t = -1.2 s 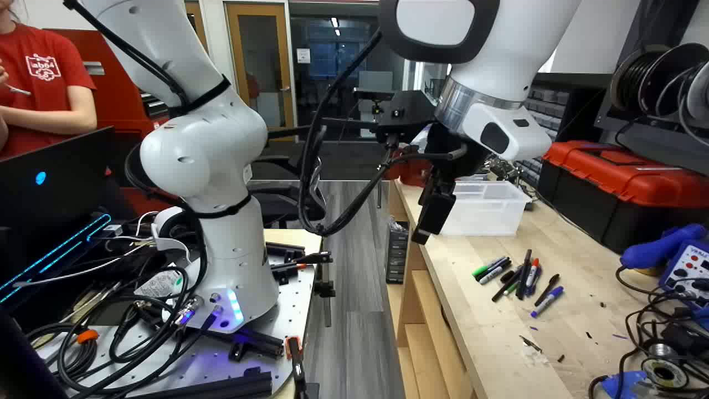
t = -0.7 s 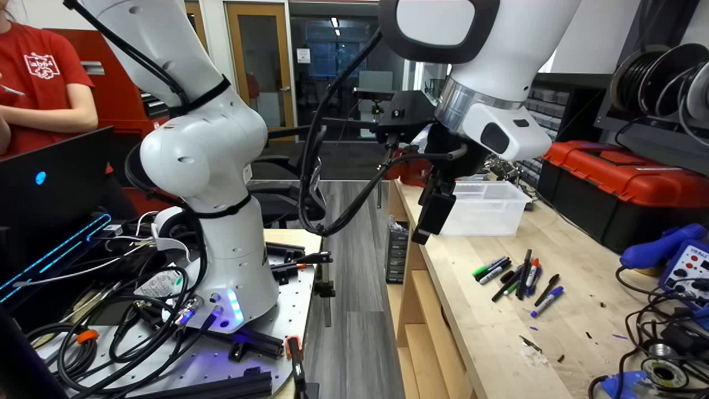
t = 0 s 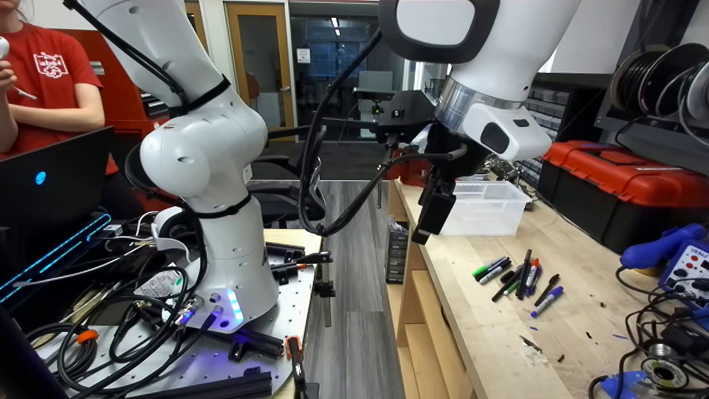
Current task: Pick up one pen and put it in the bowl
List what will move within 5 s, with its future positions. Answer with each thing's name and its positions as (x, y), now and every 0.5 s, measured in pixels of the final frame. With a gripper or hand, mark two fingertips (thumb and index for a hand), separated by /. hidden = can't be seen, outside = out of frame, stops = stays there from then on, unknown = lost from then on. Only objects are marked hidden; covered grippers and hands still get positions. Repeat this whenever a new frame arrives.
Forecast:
white VR controller: (0, 57) (34, 59) (68, 68) (78, 73) (85, 76) (91, 83) (97, 95) (107, 107) (111, 114) stops
hand on the left: (0, 54)/(10, 64) (32, 52)/(51, 58) (72, 62)/(88, 64) (88, 66)/(102, 65) (93, 67)/(107, 68) (98, 75)/(112, 75) (104, 88)/(119, 89) (114, 99)/(127, 101) (116, 107)/(130, 110) stops
hand on the right: outside (7, 85)/(0, 89) (22, 84)/(11, 94) (97, 101)/(80, 111) outside outside outside outside outside outside outside
gripper: (419, 242)/(424, 208) (420, 238)/(423, 205) (447, 223)/(440, 195) (504, 248)/(480, 221) (537, 257)/(502, 232) (526, 246)/(490, 225) (509, 247)/(474, 227) (499, 255)/(466, 235) (498, 265)/(465, 246) (495, 275)/(462, 257) (494, 280)/(466, 266)

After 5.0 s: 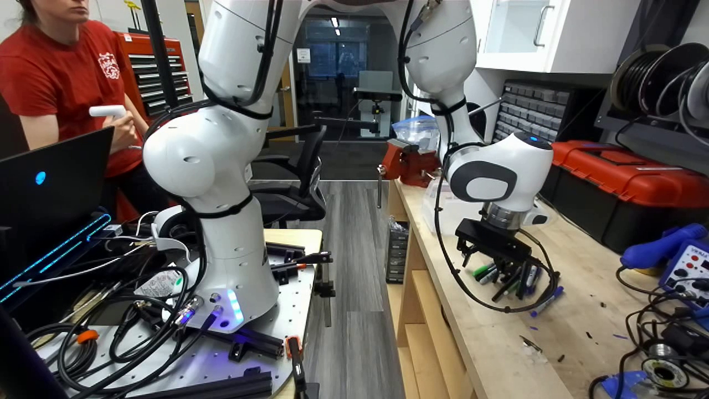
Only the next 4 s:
black pen: (495, 267) (499, 266) (502, 264) (511, 256) (520, 235) (513, 204) (493, 178) (479, 176) (477, 183)
white VR controller: (112, 117) (106, 110) (99, 103) (98, 80) (111, 55) (131, 47) (157, 56) (176, 73) (181, 82)
hand on the left: (116, 111)/(132, 114) (110, 104)/(125, 106) (104, 96)/(118, 99) (103, 74)/(117, 78) (115, 48)/(129, 54) (134, 40)/(146, 47) (158, 51)/(169, 57) (176, 69)/(188, 75) (179, 75)/(193, 82)
gripper: (494, 280)/(466, 266) (487, 276)/(476, 271) (489, 273)/(485, 271) (498, 268)/(494, 266) (515, 249)/(511, 247) (503, 205)/(500, 204) (482, 178)/(479, 177) (468, 177)/(466, 176) (464, 188)/(462, 186)

